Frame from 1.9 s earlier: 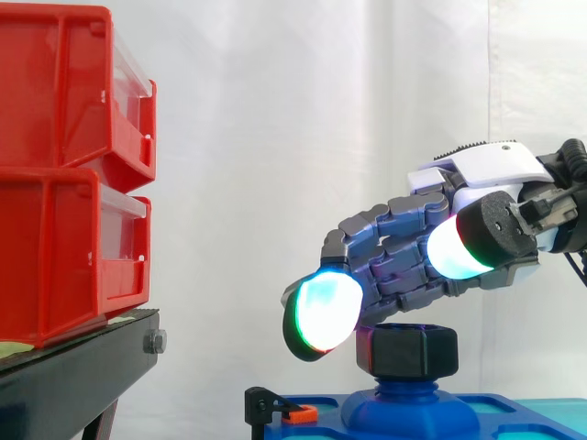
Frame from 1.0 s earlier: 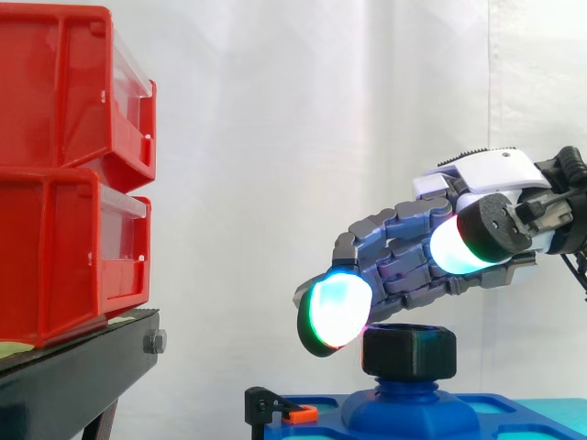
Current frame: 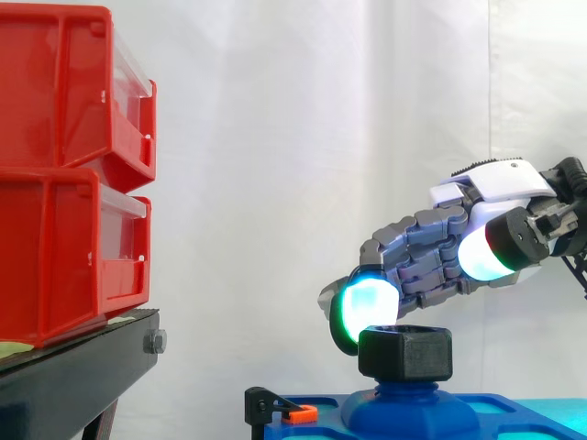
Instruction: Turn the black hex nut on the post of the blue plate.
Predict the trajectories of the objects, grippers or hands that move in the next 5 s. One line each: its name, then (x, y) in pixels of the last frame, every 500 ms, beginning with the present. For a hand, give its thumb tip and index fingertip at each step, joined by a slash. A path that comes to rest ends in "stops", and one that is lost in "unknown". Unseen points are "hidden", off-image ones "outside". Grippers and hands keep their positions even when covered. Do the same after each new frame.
five-fingered robot hand: (464, 259)/(366, 338) (454, 217)/(357, 296) (440, 225)/(340, 307) (424, 246)/(322, 331) (436, 267)/(331, 347) (445, 268)/(337, 346) (446, 254)/(348, 336) (441, 215)/(346, 302) (434, 229)/(330, 308) (439, 263)/(328, 338) (444, 263)/(335, 341)

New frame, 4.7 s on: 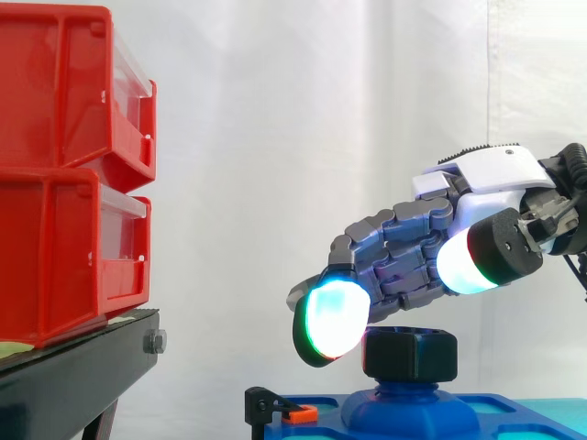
five-fingered robot hand: (443, 269)/(332, 346) (444, 259)/(338, 337) (446, 249)/(343, 327) (442, 232)/(341, 313) (431, 215)/(329, 302) (433, 231)/(327, 322) (442, 256)/(335, 344) (442, 260)/(338, 343) (441, 263)/(340, 342) (444, 260)/(348, 334) (435, 220)/(335, 297)

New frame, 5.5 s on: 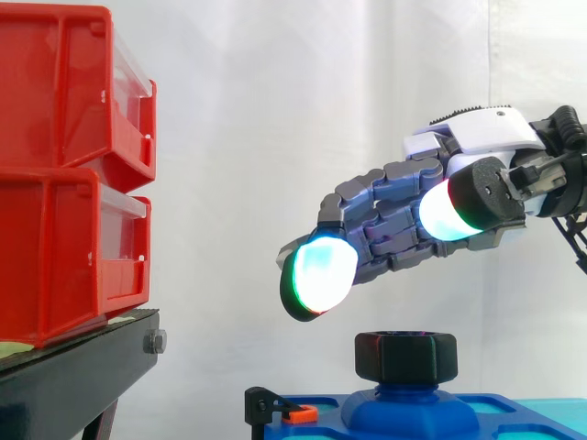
five-fingered robot hand: (426, 216)/(319, 301) (429, 231)/(321, 316) (432, 245)/(323, 331) (436, 259)/(326, 346) (439, 263)/(330, 348) (440, 263)/(333, 347) (445, 261)/(342, 343) (451, 259)/(353, 338) (438, 241)/(341, 320) (413, 211)/(315, 294) (409, 211)/(309, 298)

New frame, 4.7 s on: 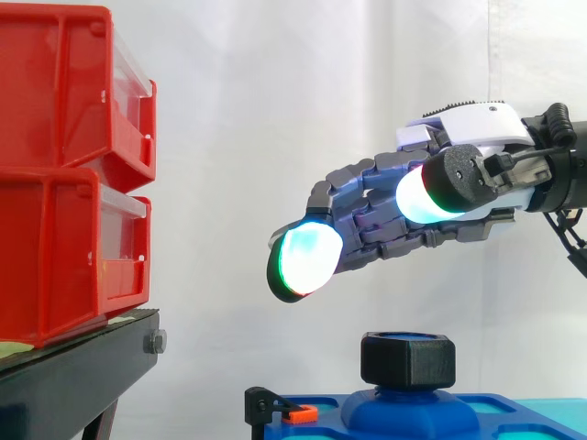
five-fingered robot hand: (403, 199)/(305, 283) (413, 218)/(313, 308) (422, 238)/(321, 332) (431, 262)/(327, 357) (429, 266)/(327, 359) (431, 265)/(329, 354) (433, 262)/(332, 347) (434, 259)/(334, 340) (430, 226)/(324, 315) (428, 208)/(319, 323) (429, 217)/(324, 346)

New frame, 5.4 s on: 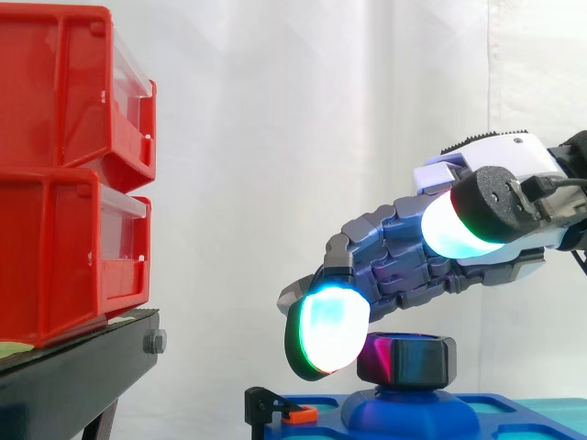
five-fingered robot hand: (428, 231)/(329, 360) (430, 236)/(334, 360) (433, 242)/(336, 356) (441, 255)/(340, 357) (442, 245)/(341, 345) (435, 216)/(338, 320) (430, 196)/(335, 304) (431, 213)/(329, 320) (431, 231)/(324, 336) (434, 242)/(325, 345) (438, 250)/(331, 347)

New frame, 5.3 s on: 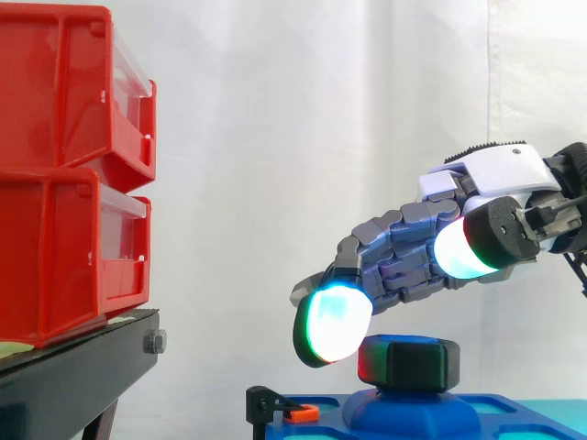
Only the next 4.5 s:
five-fingered robot hand: (440, 255)/(334, 349) (455, 268)/(351, 355) (458, 265)/(358, 354) (447, 233)/(351, 326) (430, 217)/(333, 313) (418, 222)/(320, 322) (429, 247)/(327, 350) (442, 264)/(336, 361) (439, 260)/(336, 354) (449, 267)/(341, 354)

